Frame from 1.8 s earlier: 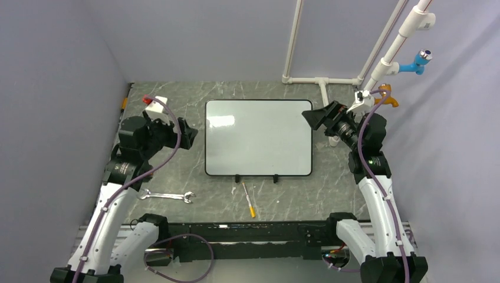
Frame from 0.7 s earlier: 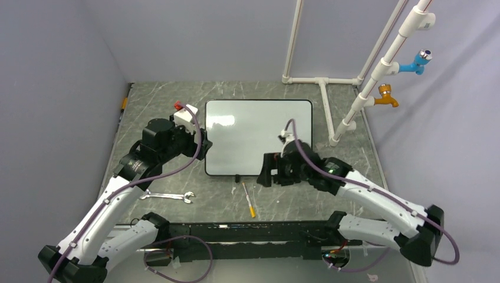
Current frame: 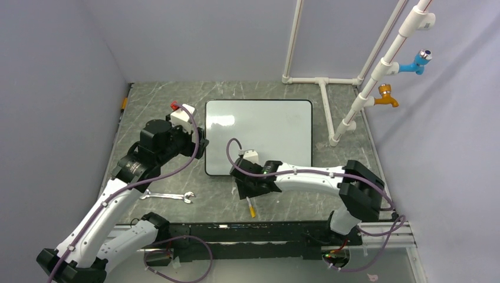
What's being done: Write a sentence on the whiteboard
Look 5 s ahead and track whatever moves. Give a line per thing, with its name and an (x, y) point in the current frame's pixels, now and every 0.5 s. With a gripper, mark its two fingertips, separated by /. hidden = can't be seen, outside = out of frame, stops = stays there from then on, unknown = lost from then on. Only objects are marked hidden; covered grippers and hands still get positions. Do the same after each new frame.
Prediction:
white marker pen: (248, 198) (247, 198) (245, 202) (237, 191) (238, 149) (248, 121) (253, 116) (254, 116) (257, 115) stops
yellow marker cap: (252, 212) (251, 212) (250, 216) (240, 207) (232, 166) (234, 133) (238, 127) (239, 126) (242, 124) (242, 122) (241, 120)
robot's left gripper: (190, 132)/(208, 140) (188, 132)/(207, 140) (188, 131)/(206, 139) (186, 131)/(207, 140) (182, 128)/(201, 139) (203, 129)/(217, 146) (219, 123)/(230, 143) (229, 122)/(238, 135) (234, 117)/(242, 127) (241, 116)/(244, 121) (244, 118)/(245, 120)
robot's right gripper: (242, 195)/(254, 192) (244, 197)/(248, 195) (244, 201)/(245, 201) (235, 191)/(235, 190) (236, 147)/(237, 147) (256, 115)/(257, 115) (256, 115)/(256, 116) (258, 115)/(259, 115) stops

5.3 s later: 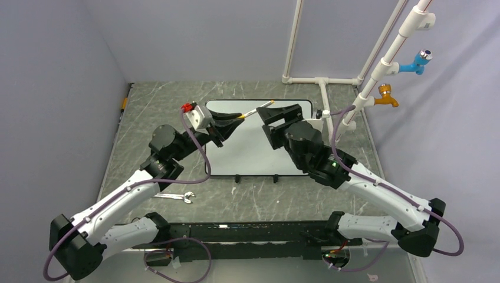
white marker pen: (255, 111) (240, 106) (236, 112) (234, 121) (232, 117) (232, 118) (234, 120) (234, 122) (234, 123) (234, 125) (243, 126)
yellow marker cap: (239, 119) (224, 113) (218, 113) (216, 121) (213, 118) (213, 119) (213, 120) (212, 121) (212, 122) (212, 123) (208, 120)
robot's left gripper: (242, 116)/(243, 118) (215, 103)/(217, 104) (220, 111)/(220, 113) (218, 119)/(218, 121) (215, 117)/(215, 118) (215, 118)/(215, 119) (215, 119)/(215, 120) (215, 120)/(215, 121) (214, 120)/(214, 121) (214, 122)/(214, 123) (207, 115)/(207, 116)
robot's right gripper: (260, 108)/(265, 124) (269, 108)/(284, 117) (253, 116)/(266, 111) (249, 117)/(254, 112) (240, 119)/(240, 115) (231, 115)/(231, 113) (227, 118)/(227, 117) (226, 121)/(226, 120) (225, 121)/(225, 120) (227, 122)/(227, 122) (241, 121)/(242, 120)

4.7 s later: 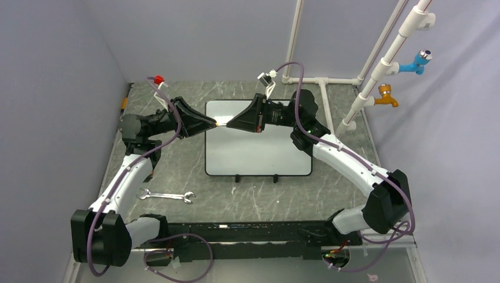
white marker pen: (235, 126) (247, 126) (257, 131) (266, 140) (270, 144) (271, 145) (272, 146) (274, 147) (277, 149) (281, 151) (285, 153)
yellow marker cap: (212, 124) (206, 118) hidden hidden hidden hidden hidden (202, 179) stops
robot's left gripper: (214, 122)/(214, 123) (206, 114)/(206, 115) (198, 109)/(199, 110) (190, 143)/(191, 142) (193, 165)/(195, 165) (192, 172)/(195, 172) (188, 174)/(197, 172) (181, 142)/(201, 142) (198, 100)/(220, 109) (226, 88)/(242, 99) (229, 99)/(243, 109)
robot's right gripper: (228, 123)/(228, 123) (244, 123)/(244, 122) (259, 129)/(260, 128) (263, 138)/(264, 138) (267, 142)/(268, 141) (267, 144)/(268, 143) (270, 146)/(271, 145) (271, 146)/(272, 145) (273, 147)/(274, 147) (278, 151)/(280, 150) (283, 151)/(284, 150)

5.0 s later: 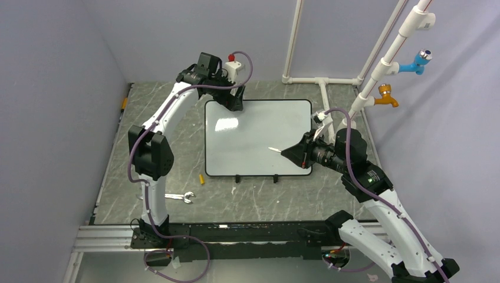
white marker pen: (285, 153) (285, 153) (285, 153) (284, 153) (282, 153) (281, 152) (273, 154) (253, 156) (233, 157) (225, 156) (227, 161)
black-framed whiteboard: (259, 138) (258, 140) (258, 143) (259, 147) (259, 149) stops
robot's left gripper: (229, 99)/(243, 109) (229, 102)/(241, 112) (227, 112)/(239, 121) (230, 126)/(239, 132) (231, 127)/(237, 130) (234, 130)/(237, 131) (238, 131)/(238, 131) (242, 131)/(242, 131) stops
robot's right gripper: (283, 151)/(284, 150) (283, 151)/(284, 150) (283, 151)/(284, 151) (281, 151)/(283, 150) (280, 151)/(281, 150) (279, 151)/(280, 150) (274, 150)/(275, 149) (247, 155)/(249, 154) (229, 156)/(231, 155) (225, 159)/(227, 157) (230, 169)/(231, 167)

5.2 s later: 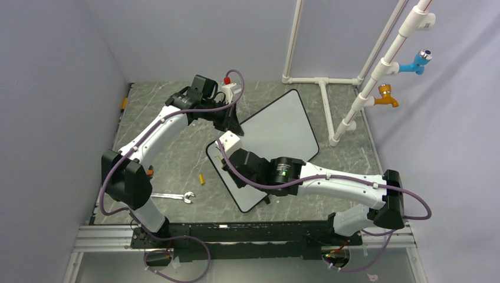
white marker pen: (229, 164) (228, 160) (225, 157) (229, 152) (231, 155) (230, 157) (231, 158) (232, 159) (232, 160) (245, 157) (252, 153)
robot's right gripper: (231, 171)/(232, 170) (228, 160)/(230, 159) (224, 158)/(226, 156) (230, 151)/(232, 149) (231, 160)/(233, 158) (230, 163)/(232, 162) (238, 167)/(240, 165) (234, 169)/(236, 168) (231, 166)/(233, 165) (246, 154)/(248, 153) (252, 152)/(254, 151)

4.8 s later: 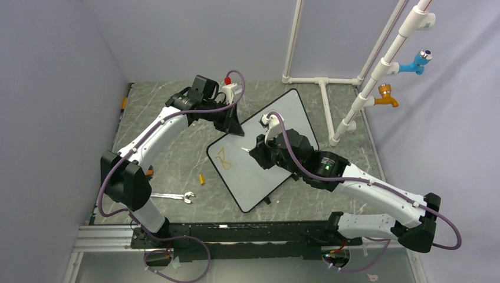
white marker pen: (253, 152) (250, 155) (246, 156) (243, 158) (242, 159) (243, 157) (242, 155) (238, 156) (239, 161) (246, 161) (245, 156)
robot's right gripper: (251, 151)/(253, 150) (249, 153)/(251, 151) (243, 155)/(245, 154) (240, 157)/(241, 155) (239, 158)/(241, 156) (242, 155)/(244, 154) (239, 152)/(241, 151) (234, 156)/(236, 154) (237, 160)/(239, 159) (245, 160)/(247, 159) (243, 150)/(245, 149)

